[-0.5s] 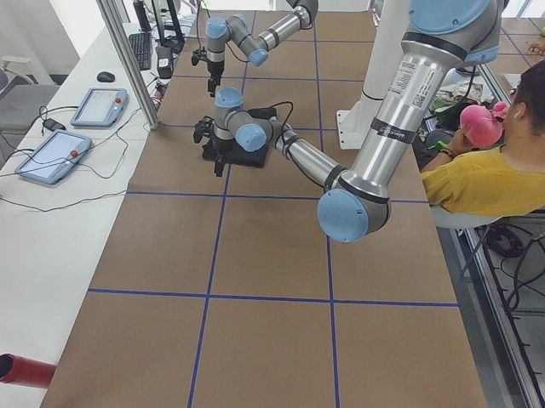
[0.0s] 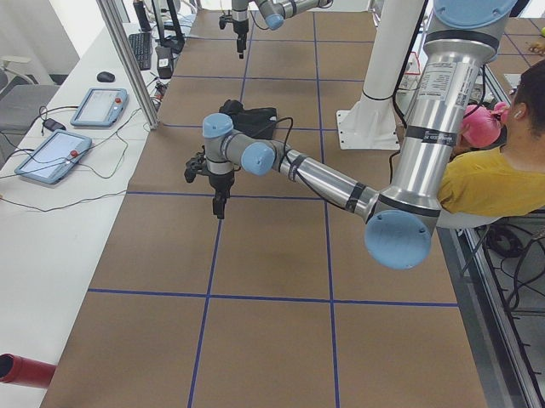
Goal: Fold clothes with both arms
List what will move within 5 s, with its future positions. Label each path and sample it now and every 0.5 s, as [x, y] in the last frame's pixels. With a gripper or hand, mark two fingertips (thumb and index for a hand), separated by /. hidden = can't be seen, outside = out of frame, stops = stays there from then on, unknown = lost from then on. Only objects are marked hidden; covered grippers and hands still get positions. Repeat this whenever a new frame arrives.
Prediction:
pink plush toy: [482, 125] [473, 126] [463, 127] [458, 128] [463, 129] [468, 131] [468, 131] [468, 130] [468, 130] [468, 127] [468, 124]
human hand: [470, 145]/[466, 128] [462, 143]/[461, 127] [454, 141]/[457, 126] [450, 140]/[456, 125] [459, 140]/[463, 124] [467, 141]/[470, 124] [469, 139]/[471, 123] [471, 137]/[472, 122] [472, 135]/[473, 122] [467, 137]/[470, 123] [462, 139]/[466, 124]
robot's left gripper: [221, 216]/[227, 197] [225, 274]/[237, 250] [245, 308]/[253, 278] [248, 300]/[254, 268] [238, 287]/[246, 257] [237, 289]/[246, 259] [238, 291]/[247, 260] [238, 290]/[247, 260] [239, 292]/[248, 261] [241, 295]/[249, 264] [241, 296]/[250, 265]
robot's right gripper: [241, 60]/[244, 51] [263, 39]/[263, 30] [285, 19]/[285, 11] [294, 14]/[294, 6] [293, 13]/[294, 5] [293, 13]/[294, 5] [292, 10]/[293, 3] stops

